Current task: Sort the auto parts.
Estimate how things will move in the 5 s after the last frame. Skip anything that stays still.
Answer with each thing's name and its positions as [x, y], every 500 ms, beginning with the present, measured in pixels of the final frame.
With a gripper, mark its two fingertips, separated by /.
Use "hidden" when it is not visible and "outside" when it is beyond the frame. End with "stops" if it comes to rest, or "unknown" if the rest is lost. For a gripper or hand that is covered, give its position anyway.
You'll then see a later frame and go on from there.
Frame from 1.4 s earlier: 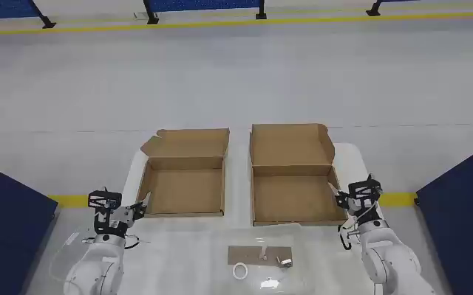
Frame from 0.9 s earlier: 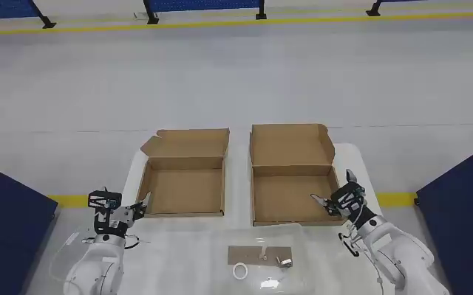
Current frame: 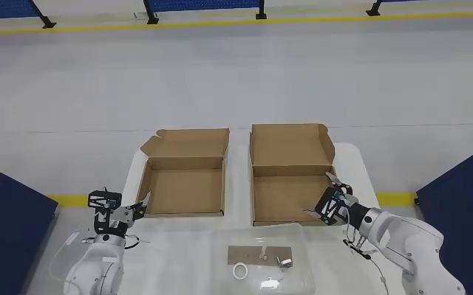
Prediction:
robot's right gripper: [303, 213]/[329, 173] [306, 225]/[318, 178] [300, 238]/[303, 189] [297, 243]/[295, 194] [294, 244]/[285, 197] [293, 253]/[284, 203] [294, 259]/[283, 209] [290, 274]/[282, 223] [288, 279]/[279, 227] [287, 288]/[279, 237] [288, 287]/[281, 237]

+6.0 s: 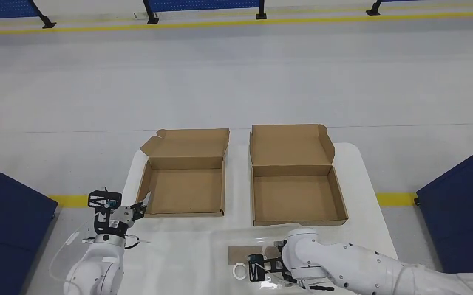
robot's right gripper: [288, 289]/[282, 240] [286, 280]/[283, 245] [286, 270]/[285, 258] [286, 269]/[285, 261] [282, 264]/[282, 256] [278, 262]/[278, 255] [281, 265]/[280, 259] [283, 275]/[281, 254] [285, 272]/[283, 257] [282, 267]/[282, 261] [276, 265]/[276, 259]

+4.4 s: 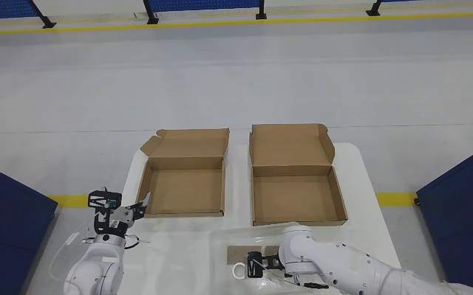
metal L-shaped part: hidden hidden hidden [279, 257] [282, 254] [278, 251] [284, 236] [285, 233] [301, 219] [318, 206] [343, 196]
robot's right gripper: [283, 267]/[283, 261] [277, 265]/[277, 259] [274, 267]/[274, 261] [272, 261]/[272, 254] [282, 259]/[281, 252] [276, 259]/[275, 253] [287, 238]/[284, 232] [289, 238]/[285, 232] [311, 218]/[303, 212] [329, 207]/[317, 202] [367, 198]/[348, 193]

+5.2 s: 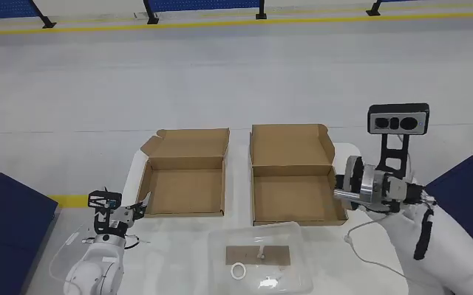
metal L-shaped part: [358, 190] [371, 178] [361, 172] [351, 174] [398, 159] [335, 176] [365, 169] [396, 163] [390, 163] [361, 167] [335, 176]
robot's right gripper: [382, 186]/[360, 184] [395, 172]/[371, 171] [395, 160]/[370, 161] [375, 167]/[352, 167] [422, 147]/[397, 147] [355, 170]/[336, 169] [399, 153]/[376, 153] [402, 151]/[379, 152] [434, 150]/[409, 151] [414, 157]/[390, 157] [345, 170]/[333, 170]

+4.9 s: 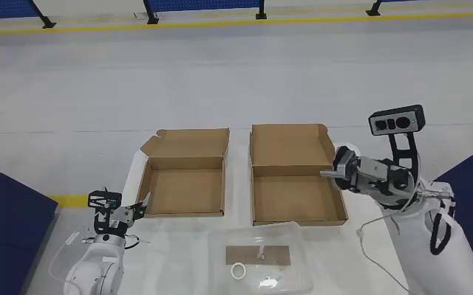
metal L-shaped part: [337, 170] [325, 197] [307, 193] [306, 194] [306, 191] [307, 187] [308, 186] hidden hidden hidden hidden
robot's right gripper: [353, 163]/[338, 164] [331, 194]/[324, 194] [304, 190]/[304, 190] [303, 193]/[306, 193] [302, 188]/[306, 188] [303, 185]/[308, 185] [307, 186]/[312, 186] [312, 190]/[317, 190] [311, 195]/[315, 195] [310, 194]/[315, 195] [304, 192]/[322, 193]

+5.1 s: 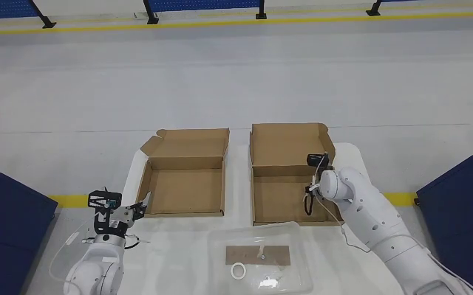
robot's right gripper: [302, 191]/[324, 193] [293, 188]/[331, 189] [287, 188]/[324, 175] [278, 203]/[310, 179] [272, 240]/[289, 199] [266, 260]/[275, 213] [267, 280]/[268, 229] [267, 290]/[265, 240] [266, 287]/[266, 239] [263, 281]/[264, 234] [261, 281]/[262, 235]

